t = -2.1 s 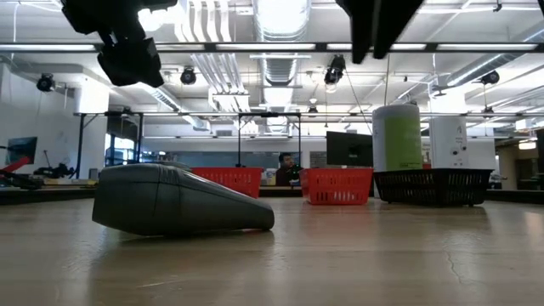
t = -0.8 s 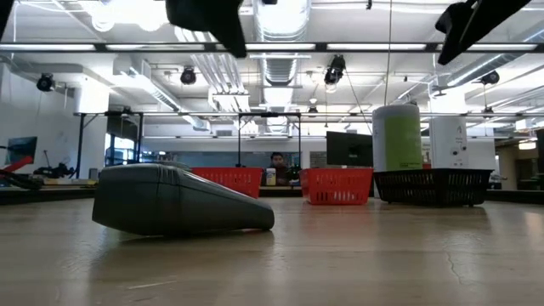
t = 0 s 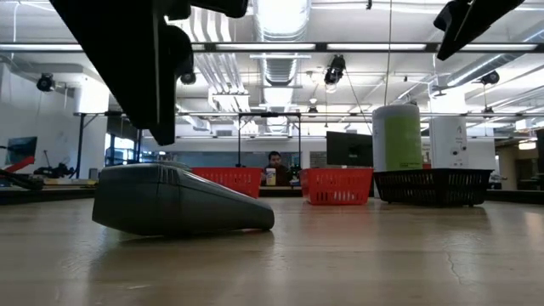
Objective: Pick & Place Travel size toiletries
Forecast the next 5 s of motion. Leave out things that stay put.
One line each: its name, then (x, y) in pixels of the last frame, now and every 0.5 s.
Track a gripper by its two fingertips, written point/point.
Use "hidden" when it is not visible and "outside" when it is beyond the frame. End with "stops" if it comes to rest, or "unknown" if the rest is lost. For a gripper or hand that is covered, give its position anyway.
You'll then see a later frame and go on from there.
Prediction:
dark gray bottle: (176, 201) (176, 201) (183, 202) (183, 202) (199, 151) (176, 103) (161, 119) (150, 160) (149, 167) stops
robot's left gripper: (168, 144)/(151, 129) (176, 166)/(173, 157) (168, 202)/(174, 203) (163, 225)/(170, 234) (201, 197)/(204, 199) (158, 109)/(176, 102) (155, 125)/(175, 121) (139, 161)/(158, 160) (149, 159)/(170, 154) (156, 138)/(178, 131) (173, 99)/(152, 83)
robot's right gripper: (458, 43)/(441, 59) (457, 51)/(439, 65) (455, 51)/(434, 66) (453, 51)/(431, 66) (454, 51)/(431, 67) (446, 52)/(427, 65) (422, 49)/(415, 63) (406, 60)/(408, 71) stops

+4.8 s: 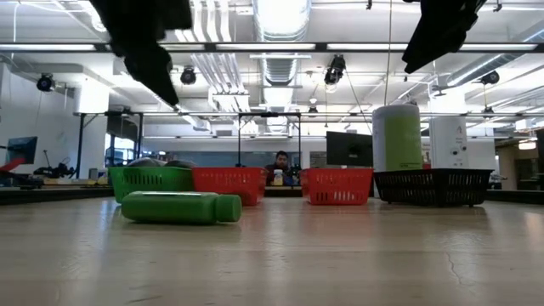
green bottle: (180, 208) (180, 208) (180, 208) (179, 208) (185, 188) (223, 108) (226, 128) (228, 165) (231, 186) stops
robot's left gripper: (177, 104)/(173, 90) (201, 131)/(173, 119) (203, 191)/(174, 192) (195, 215)/(163, 220) (192, 206)/(176, 205) (227, 112)/(239, 97) (224, 134)/(240, 124) (222, 163)/(239, 156) (226, 152)/(250, 141) (231, 91)/(233, 71) (201, 139)/(168, 139)
robot's right gripper: (404, 62)/(407, 73) (406, 60)/(408, 74) (414, 56)/(413, 76) (414, 56)/(413, 76) (414, 58)/(413, 75) (414, 59)/(413, 74) (410, 61)/(410, 73) (409, 61)/(410, 74) (410, 59)/(410, 75) (416, 55)/(413, 79) (416, 60)/(413, 81)

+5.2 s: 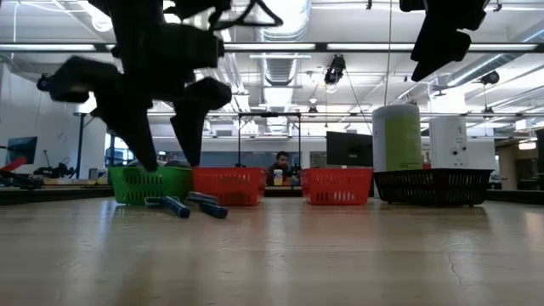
blue razor: (170, 205) (170, 205) (165, 205) (164, 205) (176, 194) (218, 139) (260, 85) (294, 41) (294, 40) (298, 42) (305, 47)
robot's left gripper: (195, 164)/(156, 170) (187, 188)/(151, 193) (178, 203)/(154, 206) (170, 204)/(156, 206) (173, 198)/(169, 199) (236, 84)/(234, 83) (278, 55)/(277, 54) (289, 45)/(289, 44) stops
robot's right gripper: (414, 61)/(414, 81) (414, 61)/(417, 82) (412, 62)/(416, 83) (410, 64)/(415, 82) (410, 65)/(415, 82) (392, 20)/(391, 56) (355, 12)/(351, 34) (335, 13)/(332, 31) (318, 23)/(318, 36) (318, 26)/(318, 35) (318, 24)/(317, 30)

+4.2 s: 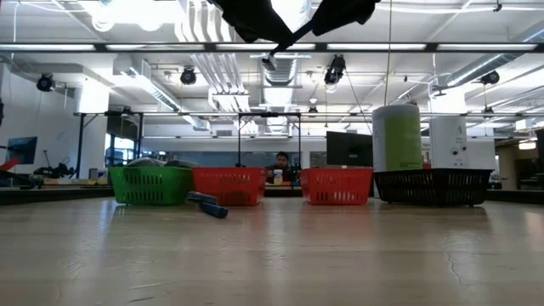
blue razor: (294, 39) (301, 44) (307, 49) (324, 58) (384, 92) (419, 138) (421, 165) (427, 169) hidden hidden hidden
robot's left gripper: (291, 42)/(291, 40) (291, 42)/(291, 40) (292, 42)/(291, 41) (293, 48)/(291, 39) (274, 59)/(273, 51) (277, 57)/(276, 49) (277, 58)/(276, 50) (277, 58)/(277, 50) (233, 83)/(217, 70) (221, 138)/(182, 142) (229, 189)/(194, 195)
robot's right gripper: (316, 23)/(316, 34) (318, 26)/(318, 34) (318, 26)/(318, 29) (336, 48)/(337, 49) (395, 68)/(397, 69) (436, 124)/(439, 125) (431, 148)/(435, 149) (429, 152)/(442, 156) (431, 133)/(451, 140) (413, 93)/(428, 106) (404, 95)/(419, 107)

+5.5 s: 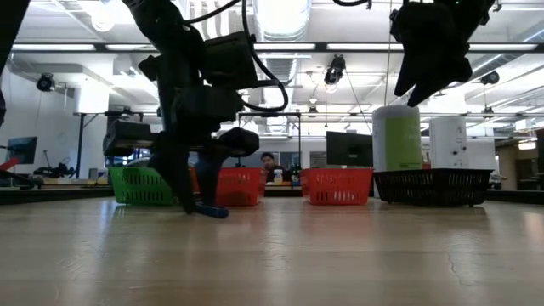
blue razor: (205, 207) (220, 191) (301, 61) (309, 36) (312, 30) (313, 27) (314, 27) (324, 35) (377, 79) (441, 130) (435, 158)
robot's left gripper: (211, 213)/(193, 215) (221, 197)/(216, 197) (294, 73)/(293, 72) (305, 33)/(305, 30) (315, 34)/(315, 30) (316, 27)/(316, 23) (319, 27)/(318, 23) (320, 28)/(319, 21) (308, 38)/(308, 15) (300, 41)/(299, 19) (299, 44)/(299, 26)
robot's right gripper: (397, 95)/(409, 106) (406, 80)/(414, 94) (389, 16)/(397, 55) outside/(369, 24) outside/(346, 23) outside/(344, 20) (345, 3)/(345, 15) (346, 8)/(346, 12) (396, 53)/(397, 55) (452, 113)/(455, 114) (442, 149)/(445, 150)

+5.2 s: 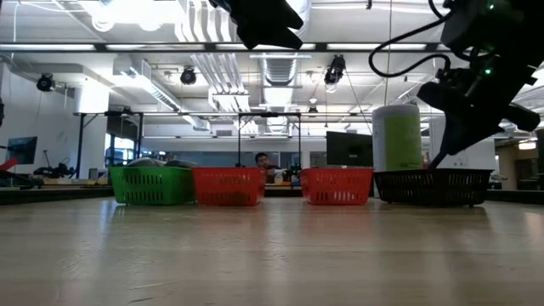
robot's left gripper: (299, 44)/(299, 26) (299, 45)/(300, 27) (292, 42)/(295, 21) (291, 8)/outside (280, 12)/outside (213, 32)/outside (173, 27)/outside (158, 19)/outside (143, 31)/(115, 7) (134, 49)/(108, 29) (140, 73)/(122, 56)
robot's right gripper: (442, 153)/(447, 154) (434, 149)/(455, 154) (404, 69)/(419, 82) outside/(405, 31) (450, 15)/(427, 64) (462, 50)/(438, 88) (458, 72)/(439, 103) (458, 71)/(438, 104) (460, 67)/(437, 107) stops

